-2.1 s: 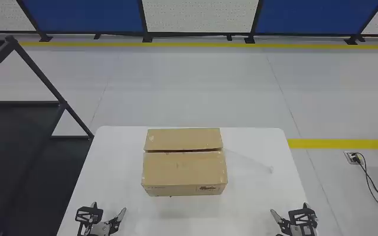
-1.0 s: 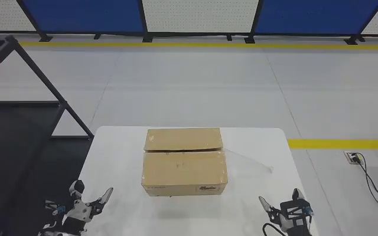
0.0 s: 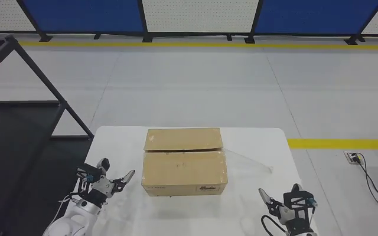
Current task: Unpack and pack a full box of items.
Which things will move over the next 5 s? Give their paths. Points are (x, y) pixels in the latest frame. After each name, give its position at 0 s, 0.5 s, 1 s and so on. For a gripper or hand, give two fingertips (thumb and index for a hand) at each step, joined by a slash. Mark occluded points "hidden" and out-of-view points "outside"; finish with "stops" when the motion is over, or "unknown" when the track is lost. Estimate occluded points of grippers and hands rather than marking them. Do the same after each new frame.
cardboard box: (184, 162) (184, 162) (184, 162) (184, 162) (184, 162) (184, 162) (184, 162) (184, 162) (180, 162) (179, 164) (178, 167)
water bottle with red label: hidden hidden hidden (59, 60) (97, 60) (161, 58) (227, 54) (287, 55) (344, 54) hidden hidden
human hand on the left: outside outside outside (104, 4)/(102, 6) outside outside outside (237, 10)/(234, 12) outside outside outside
human hand on the right: outside outside outside (51, 47)/(48, 51) (95, 48)/(91, 51) (165, 46)/(161, 49) (233, 44)/(229, 45) (297, 43)/(292, 45) (357, 41)/(352, 44) outside outside
robot's left gripper: (104, 159)/(135, 172) (106, 159)/(134, 171) (107, 159)/(135, 171) (114, 153)/(133, 163) (117, 155)/(133, 163) (125, 156)/(138, 159) (126, 158)/(134, 160) (124, 156)/(130, 156) (125, 155)/(129, 154) (127, 153)/(126, 151) (137, 162)/(131, 167)
robot's right gripper: (257, 190)/(297, 186) (240, 195)/(271, 183) (236, 197)/(266, 184) (225, 176)/(242, 170) (225, 171)/(240, 166) (222, 160)/(232, 157) (222, 159)/(229, 157) (222, 156)/(225, 156) (227, 158)/(222, 157) (233, 182)/(221, 170) (227, 210)/(219, 188)

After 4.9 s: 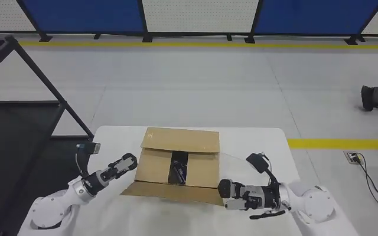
cardboard box: (178, 166) (178, 171) (178, 173) (178, 172) (178, 172) (180, 172) (182, 173) stops
robot's left gripper: (134, 158)/(131, 160) (146, 185)/(142, 197) (149, 193)/(150, 207) (150, 188)/(153, 201) (117, 164)/(110, 169) (129, 169)/(128, 166) (138, 175)/(137, 173) (128, 167)/(121, 166) (127, 166)/(119, 168) (119, 158)/(103, 157) (118, 157)/(102, 156)
robot's right gripper: (228, 207)/(219, 186) (225, 215)/(220, 193) (229, 211)/(222, 190) (230, 207)/(222, 187) (226, 211)/(218, 189) (222, 220)/(216, 196) (220, 218)/(217, 197) (215, 201)/(216, 187) (215, 179)/(217, 176) (232, 142)/(224, 155) (235, 138)/(229, 151)

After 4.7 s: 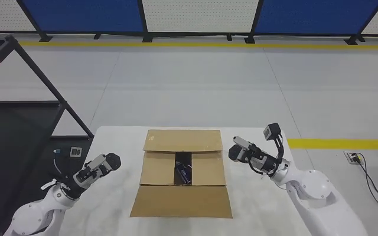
cardboard box: (183, 173) (183, 173) (183, 173) (183, 173) (183, 173) (183, 173) (183, 173) (183, 167) (182, 164) stops
robot's left gripper: (118, 157)/(102, 156) (118, 150)/(101, 144) (122, 146)/(106, 137) (122, 147)/(105, 138) (126, 148)/(112, 138) (127, 148)/(114, 139) (125, 148)/(111, 139) (124, 151)/(109, 141) (123, 152)/(107, 143) (123, 153)/(107, 144) (125, 153)/(110, 144)
robot's right gripper: (235, 137)/(230, 150) (228, 135)/(229, 154) (219, 135)/(219, 154) (220, 130)/(225, 148) (229, 130)/(233, 151) (223, 128)/(223, 149) (218, 122)/(215, 146) (212, 101)/(209, 125) (200, 95)/(206, 116) stops

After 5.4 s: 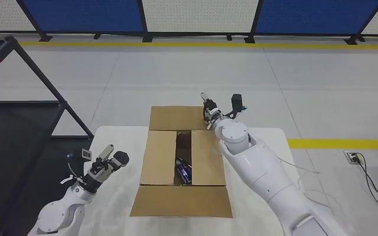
robot's left gripper: (126, 155)/(110, 146) (124, 157)/(108, 148) (124, 158)/(108, 150) (124, 158)/(108, 150) (128, 158)/(114, 149) (139, 152)/(129, 142) (146, 155)/(143, 143) (149, 158)/(146, 146) (143, 157)/(136, 145) stops
robot's right gripper: (202, 91)/(209, 117) (202, 92)/(209, 118) (204, 97)/(211, 123) (203, 97)/(210, 123) (227, 87)/(225, 114) (253, 108)/(244, 134) (250, 119)/(242, 144) (244, 113)/(238, 139) (226, 116)/(230, 142) (237, 119)/(238, 145) (226, 119)/(229, 145)

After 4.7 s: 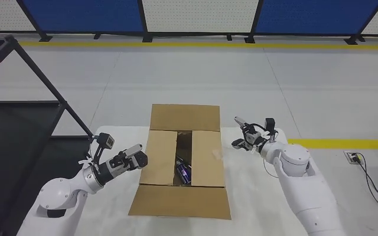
robot's left gripper: (146, 157)/(140, 145) (144, 158)/(138, 146) (147, 158)/(142, 146) (150, 155)/(145, 143) (165, 152)/(170, 140) (167, 153)/(173, 140) (182, 157)/(195, 143) (193, 156)/(208, 143) (198, 152)/(214, 141) (203, 149)/(220, 139) (207, 147)/(226, 138)
robot's right gripper: (236, 116)/(234, 142) (229, 120)/(232, 146) (237, 127)/(240, 153) (264, 114)/(252, 139) (259, 124)/(246, 148) (261, 126)/(249, 149) (267, 136)/(257, 159) (272, 138)/(260, 161) (270, 143)/(261, 165) (256, 154)/(253, 177) (255, 153)/(252, 177)

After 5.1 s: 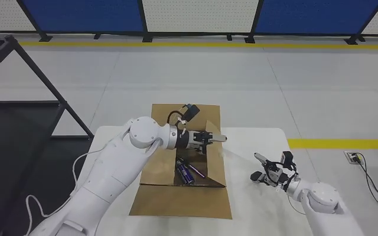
robot's left gripper: (207, 147)/(226, 138) (209, 146)/(228, 137) (213, 145)/(235, 137) (226, 140)/(248, 129) (235, 140)/(253, 126) (236, 142)/(254, 128) (235, 141)/(252, 126) (221, 131)/(226, 117) (188, 147)/(187, 141) (183, 153)/(180, 149) (152, 147)/(131, 147)
robot's right gripper: (256, 152)/(252, 176) (263, 148)/(258, 172) (284, 143)/(267, 165) (317, 155)/(276, 167) (313, 159)/(273, 170) (290, 172)/(254, 181) (266, 153)/(251, 168) (260, 151)/(251, 168) (259, 148)/(252, 167) (255, 152)/(250, 171) (243, 147)/(236, 165)

